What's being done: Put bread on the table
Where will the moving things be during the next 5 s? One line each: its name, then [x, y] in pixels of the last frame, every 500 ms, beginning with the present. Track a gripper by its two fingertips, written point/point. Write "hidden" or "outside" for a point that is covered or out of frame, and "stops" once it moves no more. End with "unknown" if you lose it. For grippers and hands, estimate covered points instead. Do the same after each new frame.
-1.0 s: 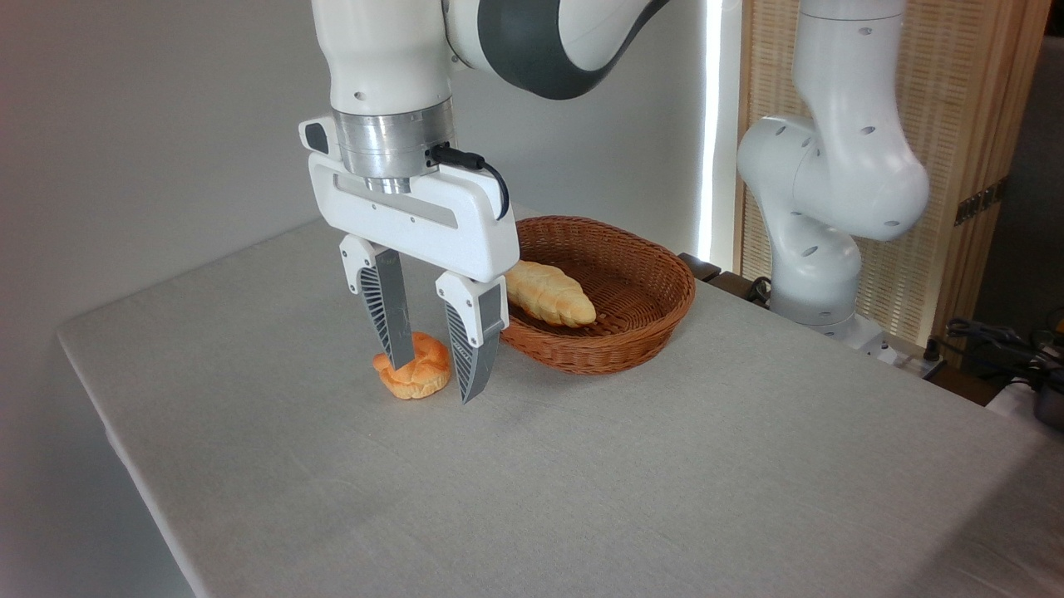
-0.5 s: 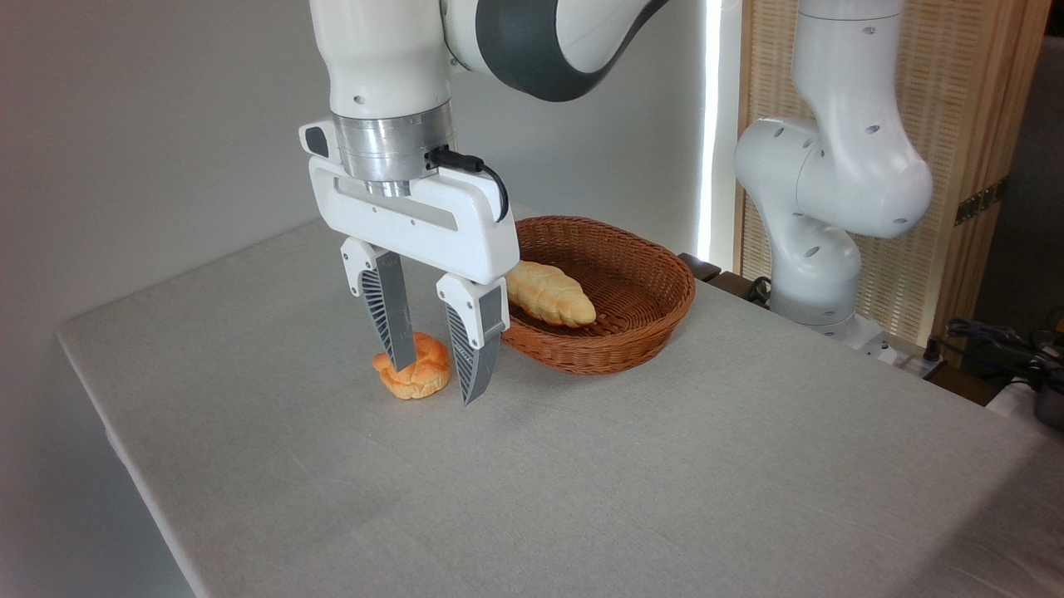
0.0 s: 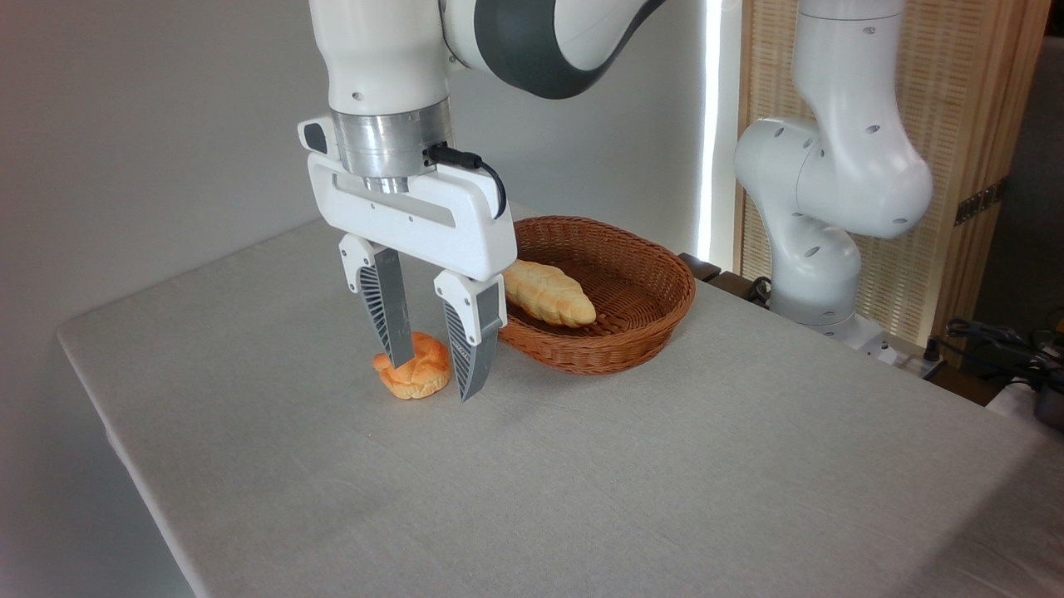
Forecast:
robot gripper: [401, 365]/[465, 399] [386, 330]/[447, 363] [393, 286]/[442, 322] [453, 252]/[483, 289] [484, 233]/[488, 272] [515, 214]/[494, 254] [542, 238]/[507, 276] [550, 257]/[512, 292] [554, 263]/[516, 298] [553, 269]/[516, 303] [549, 275]/[516, 308]

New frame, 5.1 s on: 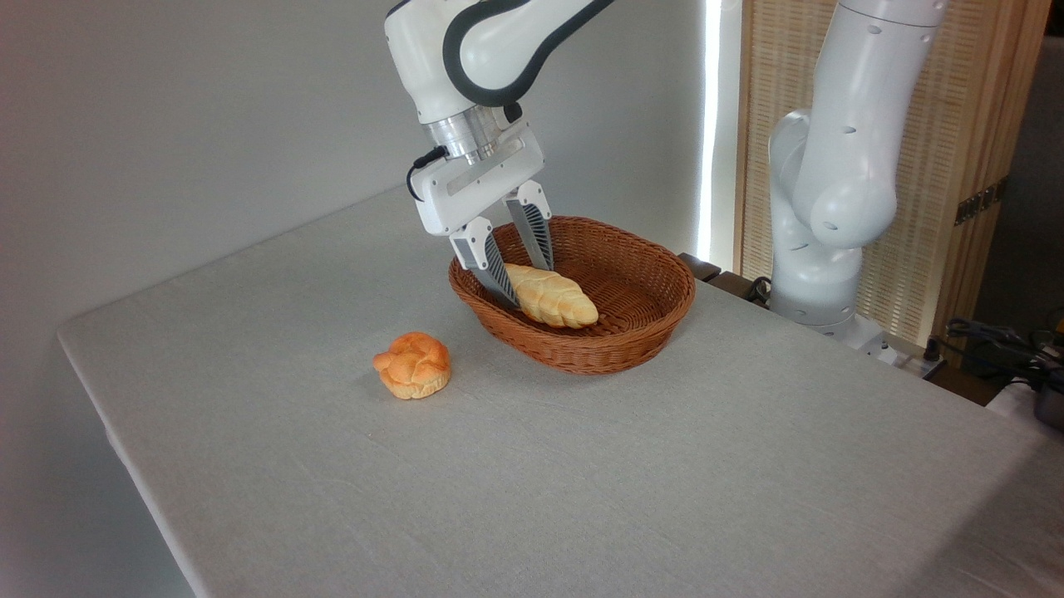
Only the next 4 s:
long golden croissant: [545, 296] [539, 288] [524, 264] [490, 276] [460, 339] [454, 360] [453, 366] [440, 382] [429, 389]
robot gripper: [549, 276]/[515, 309] [538, 268]/[512, 294] [519, 244]/[497, 266] [482, 249]/[464, 274] [452, 314]/[434, 341] [445, 327]/[423, 367] [442, 326]/[417, 375] [428, 336]/[412, 384] [399, 337]/[417, 379]

